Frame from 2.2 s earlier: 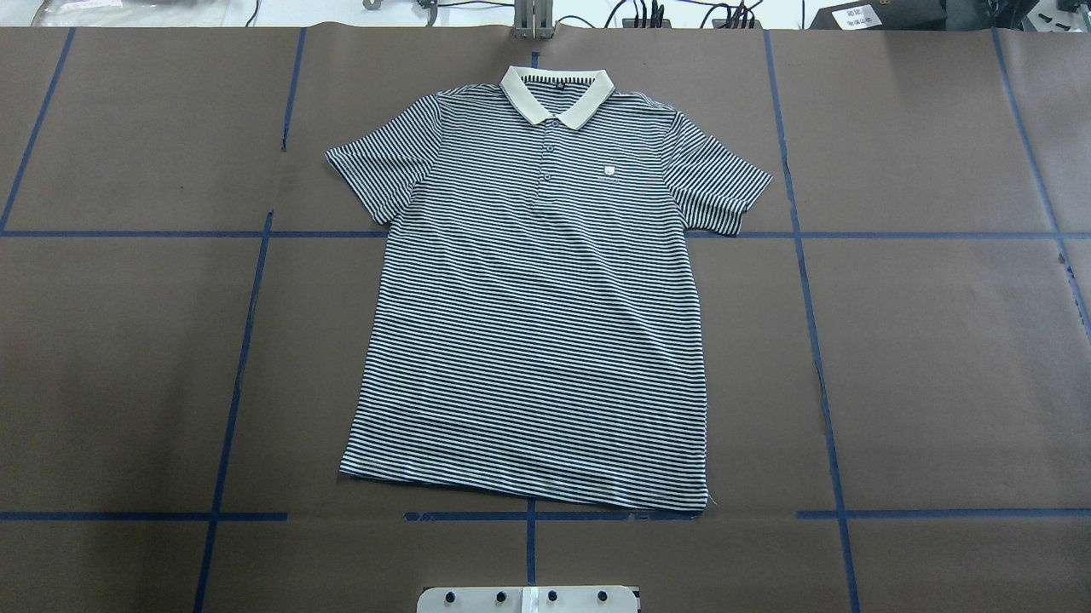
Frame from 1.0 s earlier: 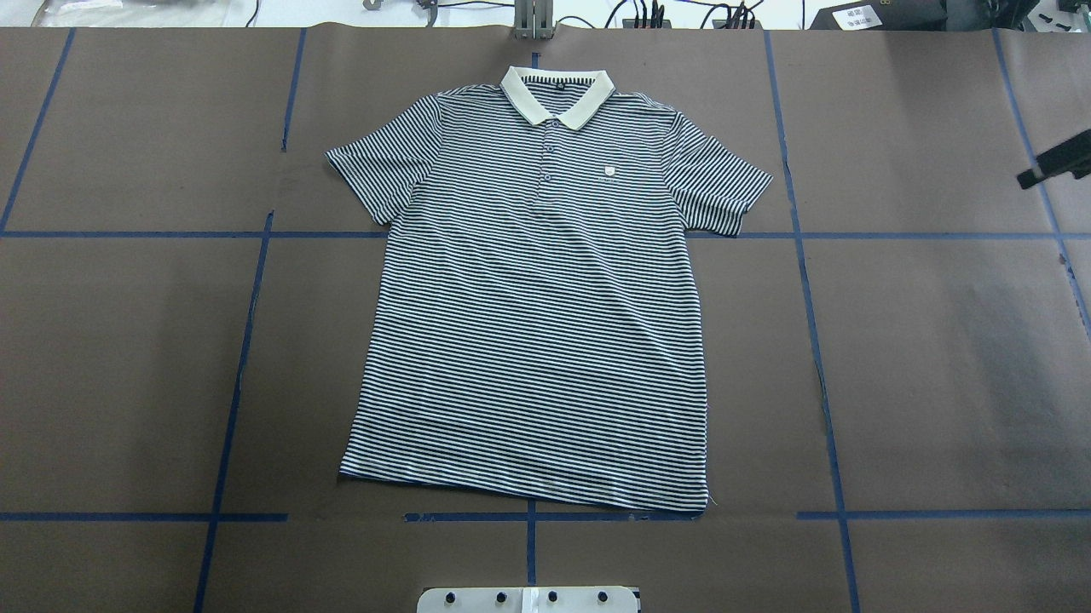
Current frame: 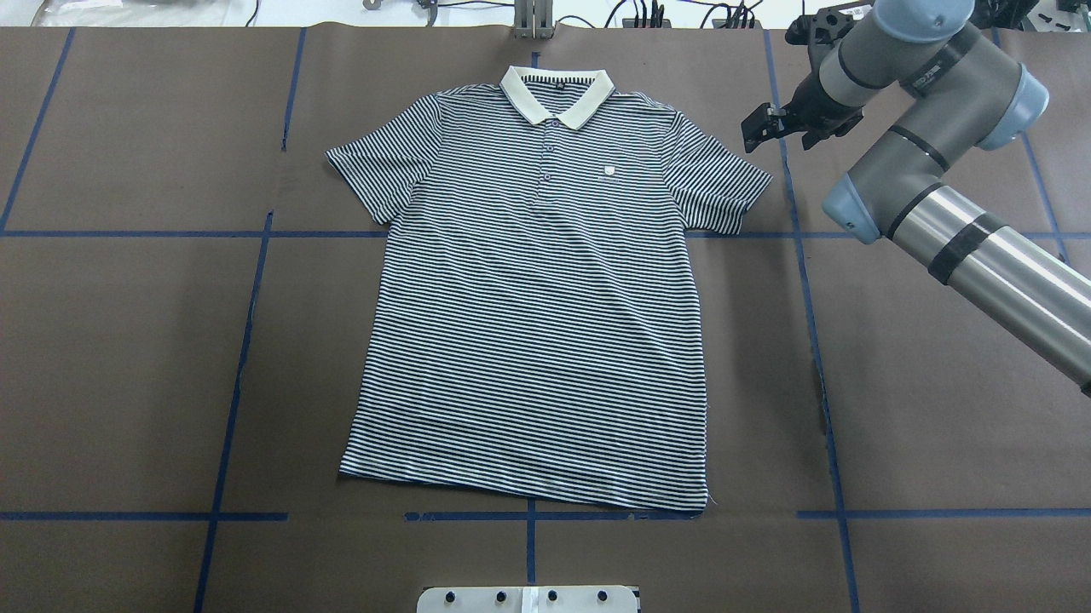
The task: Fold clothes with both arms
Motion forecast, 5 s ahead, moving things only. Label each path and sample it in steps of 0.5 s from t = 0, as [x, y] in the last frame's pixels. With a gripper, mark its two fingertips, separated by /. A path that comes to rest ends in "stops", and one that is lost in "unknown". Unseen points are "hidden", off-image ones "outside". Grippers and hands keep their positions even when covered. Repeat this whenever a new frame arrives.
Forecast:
robot's right gripper: [747, 148]/[800, 144] [731, 166]/[783, 162] [732, 182]/[784, 179] [736, 184]/[784, 181] [741, 180]/[777, 178] [754, 177]/[760, 177] [755, 175]/[755, 175] [754, 169]/[760, 169] [739, 172]/[789, 169] [743, 177]/[786, 174] [764, 179]/[764, 179]

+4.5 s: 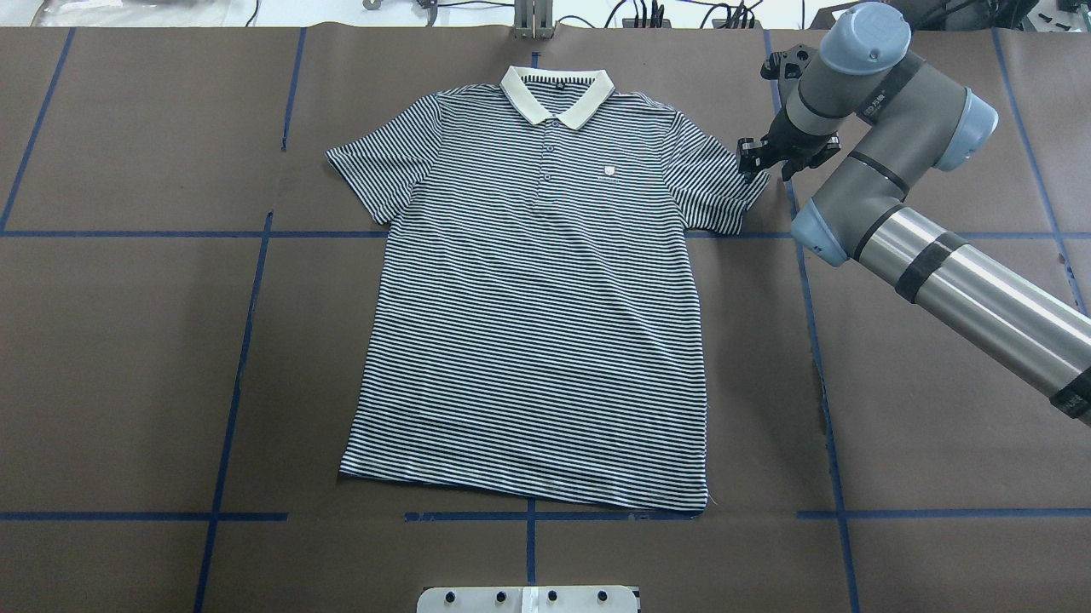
robot's left gripper: outside outside outside outside outside outside outside outside [49, 81]/[105, 88] [207, 136]/[267, 127] [291, 165]/[347, 150]
robot's right gripper: [743, 177]/[786, 174] [764, 179]/[764, 179] [749, 163]/[749, 163] [711, 151]/[712, 151] [632, 156]/[632, 156] [608, 147]/[609, 147] [602, 140]/[602, 140] [573, 135]/[611, 135] [588, 140]/[652, 144] [712, 157]/[779, 152] [752, 175]/[820, 168]

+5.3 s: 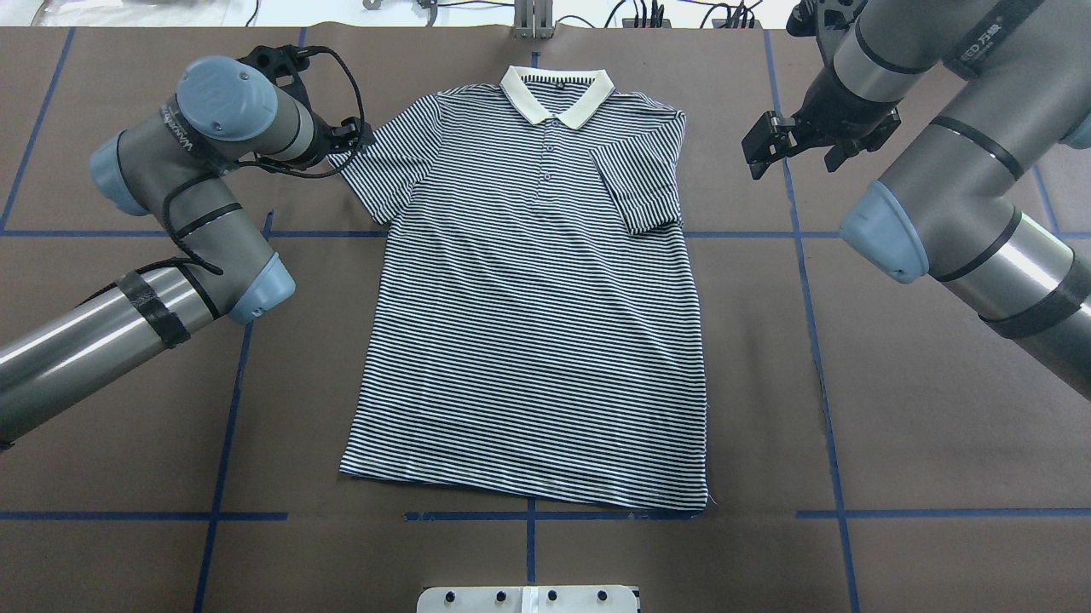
robot's left gripper: [307, 162]/[362, 147] [311, 156]/[366, 142] [317, 170]/[370, 157] [319, 169]/[367, 158] [316, 164]/[362, 153] [316, 161]/[358, 151] [328, 159]/[354, 153] [347, 153]/[348, 152] [374, 138]/[375, 138] [438, 138]/[438, 137] [479, 148]/[480, 148]

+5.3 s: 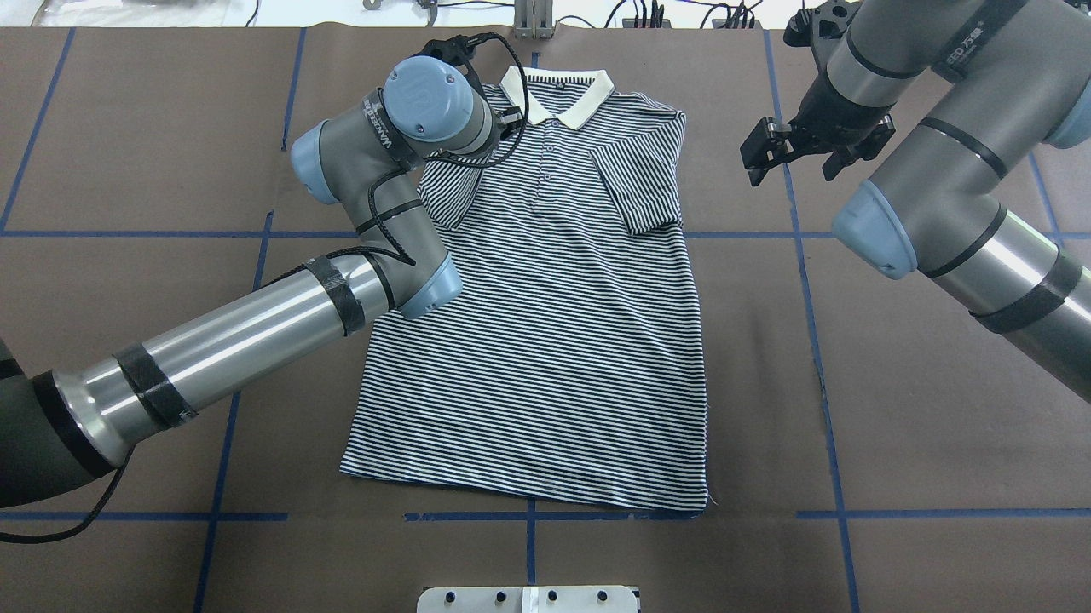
robot's left gripper: [492, 143]/[493, 143] [487, 141]/[509, 132] [478, 149]/[533, 132] [406, 196]/[467, 188] [336, 214]/[402, 213] [329, 216]/[395, 215] [330, 217]/[396, 215] [330, 217]/[396, 215] [329, 216]/[396, 214] [329, 216]/[395, 214] [313, 248]/[377, 234]
robot's right gripper: [754, 180]/[821, 175] [755, 180]/[823, 175] [760, 182]/[826, 177] [760, 233]/[829, 234] [682, 349]/[747, 363] [666, 433]/[730, 448] [670, 464]/[735, 480] [667, 484]/[732, 499] [680, 495]/[712, 502] [694, 499]/[695, 500] [693, 483]/[695, 484]

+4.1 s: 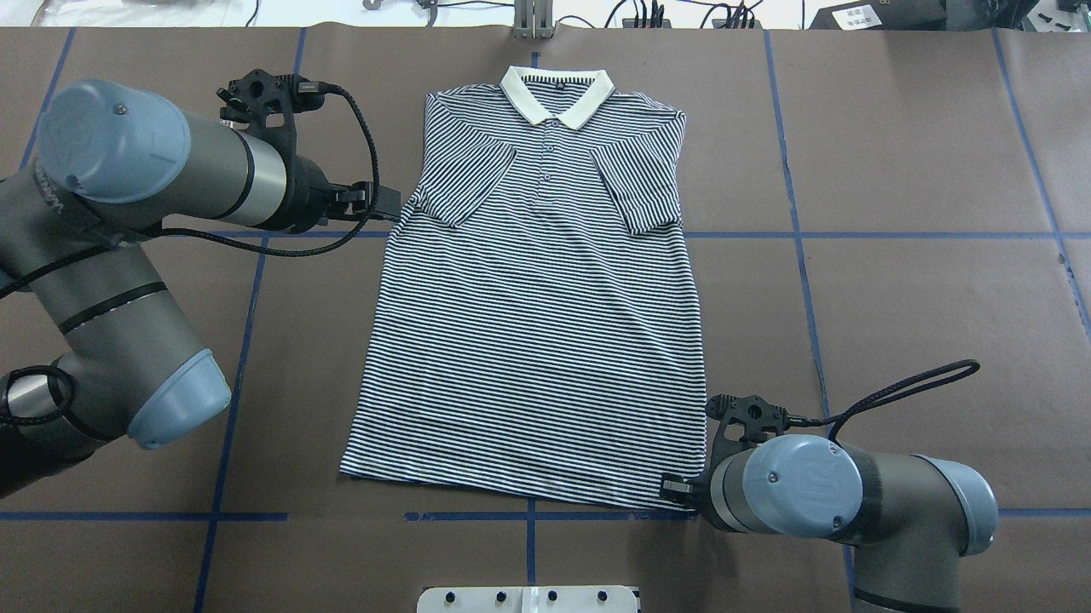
striped polo shirt: [537, 296] [537, 296] [537, 295] [537, 295] [537, 295] [537, 295] [537, 295] [537, 295] [538, 293] [538, 304] [535, 346]
robot's left gripper: [329, 216]/[395, 214] [329, 216]/[395, 215] [309, 262]/[373, 245] [294, 388]/[356, 360] [314, 470]/[376, 439] [322, 475]/[381, 445] [325, 471]/[375, 446] [346, 463]/[359, 456] [355, 459]/[356, 459] [352, 466]/[353, 466] [352, 540]/[353, 539]
robot's right gripper: [684, 496]/[708, 501] [693, 500]/[695, 500] [692, 481]/[694, 481] [686, 466]/[687, 466] [685, 461]/[687, 462] [684, 459]/[686, 460] [683, 458]/[685, 458] [682, 457]/[684, 457] [685, 455]/[686, 456] [692, 459]/[694, 460] [720, 501]/[722, 502]

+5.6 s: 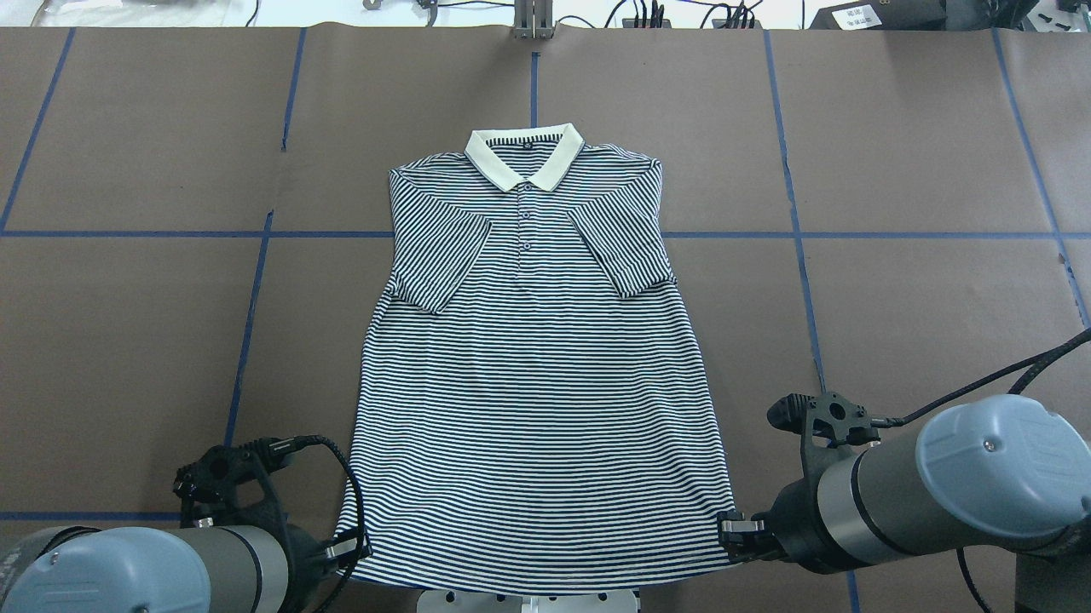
striped polo shirt: [534, 370] [532, 332] [530, 287] [530, 263] [530, 250] stops
robot's left gripper: [338, 554]/[339, 553] [336, 459]/[337, 458] [339, 333]/[341, 333] [348, 234]/[349, 234] [353, 181]/[354, 181] [361, 168]/[363, 168] [359, 162]/[360, 161] [364, 158]/[365, 158] [362, 161]/[375, 157] [344, 168]/[401, 152] [355, 170]/[413, 152]
robot's right gripper: [732, 548]/[733, 548] [727, 437]/[729, 437] [706, 293]/[707, 293] [696, 198]/[697, 199] [683, 159]/[685, 159] [672, 149]/[674, 150] [672, 149]/[673, 149] [669, 148]/[670, 149] [657, 148]/[679, 153] [635, 151]/[689, 166] [645, 237]/[700, 254]

